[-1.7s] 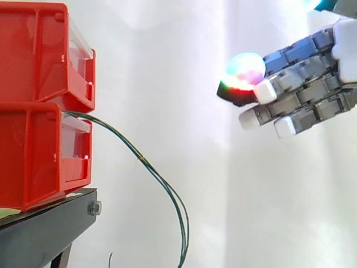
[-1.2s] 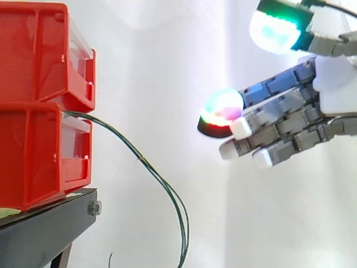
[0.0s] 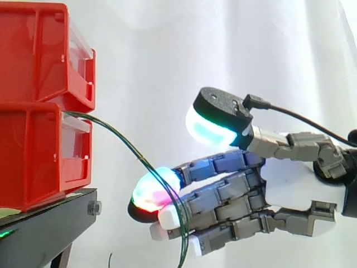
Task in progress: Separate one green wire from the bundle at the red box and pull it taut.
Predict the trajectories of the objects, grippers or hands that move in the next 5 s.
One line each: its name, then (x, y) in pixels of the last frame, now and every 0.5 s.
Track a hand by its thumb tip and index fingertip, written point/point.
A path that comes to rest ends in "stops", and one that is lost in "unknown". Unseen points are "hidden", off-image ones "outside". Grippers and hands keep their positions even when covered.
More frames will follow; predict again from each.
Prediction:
green wire bundle: (152, 170) (152, 170) (160, 167) (169, 164) (168, 165) (167, 167) (178, 160) (185, 157) (175, 165) (192, 151) (203, 145)
single green wire: (154, 170) (154, 170) (162, 169) (174, 167) (172, 168) (171, 170) (183, 163) (189, 160) (180, 169) (200, 154) (210, 150)
five-fingered robot hand: (195, 125)/(143, 193) (177, 130)/(129, 203) (167, 125)/(124, 195) (157, 117)/(121, 178) (157, 117)/(122, 177) (156, 117)/(122, 176) (151, 123)/(122, 165) (153, 127)/(123, 160) (161, 139)/(135, 178) (166, 123)/(146, 157) (164, 115)/(148, 151)

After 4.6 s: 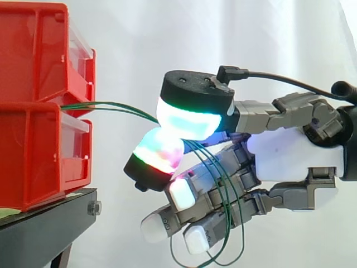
green wire bundle: (196, 147) (204, 145) (206, 145) (207, 145) (209, 145) (204, 142) (202, 141) (204, 141) (202, 141) (192, 146) (203, 148)
single green wire: (205, 150) (211, 150) (212, 149) (213, 148) (215, 147) (210, 145) (208, 144) (212, 143) (210, 144) (199, 149) (209, 151)
five-fingered robot hand: (166, 119)/(148, 151) (164, 114)/(148, 151) (166, 117)/(148, 150) (168, 119)/(148, 149) (171, 122)/(148, 147) (166, 112)/(148, 144) (165, 109)/(148, 142) (166, 110)/(148, 142) (163, 108)/(149, 142) (168, 115)/(150, 142) (169, 118)/(152, 144)

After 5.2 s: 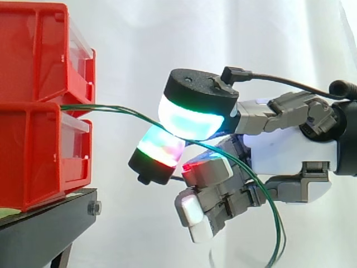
green wire bundle: (212, 149) (204, 142) (200, 146) (200, 146) (216, 133) (227, 124) (226, 125) (227, 124) (230, 117) (237, 117) (234, 122)
single green wire: (219, 151) (212, 144) (207, 149) (207, 149) (222, 135) (233, 127) (233, 129) (235, 127) (238, 117) (243, 111) (242, 116)
five-fingered robot hand: (168, 117)/(153, 146) (165, 95)/(156, 143) (164, 87)/(153, 144) (164, 84)/(152, 143) (163, 71)/(150, 129) (164, 64)/(149, 121) (166, 66)/(151, 123) (167, 66)/(152, 122) (168, 61)/(152, 117) (168, 60)/(153, 116) (168, 68)/(152, 122)

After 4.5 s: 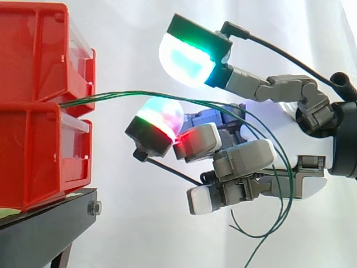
green wire bundle: (237, 117) (234, 122) (231, 127) (227, 128) (223, 125) (219, 123) (219, 123) (219, 124) (218, 124) (215, 124) (212, 124)
single green wire: (243, 111) (242, 116) (241, 121) (239, 122) (235, 120) (231, 118) (229, 119) (229, 121) (228, 122) (225, 117) (224, 117)
five-fingered robot hand: (168, 60)/(153, 116) (168, 68)/(152, 122) (167, 76)/(151, 128) (165, 81)/(149, 128) (162, 85)/(147, 125) (159, 89)/(145, 121) (159, 88)/(145, 121) (160, 86)/(146, 122) (160, 85)/(147, 122) (156, 86)/(146, 120) (161, 94)/(146, 120)

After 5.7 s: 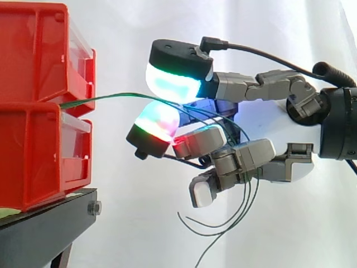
green wire bundle: (213, 124) (213, 124) (212, 126) (212, 126) (213, 124) (214, 123) (208, 133) (170, 161) (161, 169) (161, 171) (162, 173)
single green wire: (228, 119) (223, 125) (226, 126) (227, 126) (220, 124) (216, 124) (213, 127) (199, 126) (196, 138) (196, 154) (196, 170)
five-fingered robot hand: (156, 84)/(150, 122) (156, 87)/(150, 122) (160, 93)/(150, 122) (159, 83)/(150, 121) (157, 82)/(151, 121) (156, 85)/(152, 120) (157, 90)/(152, 125) (163, 100)/(156, 131) (169, 117)/(162, 148) (175, 135)/(169, 167) (181, 154)/(176, 185)

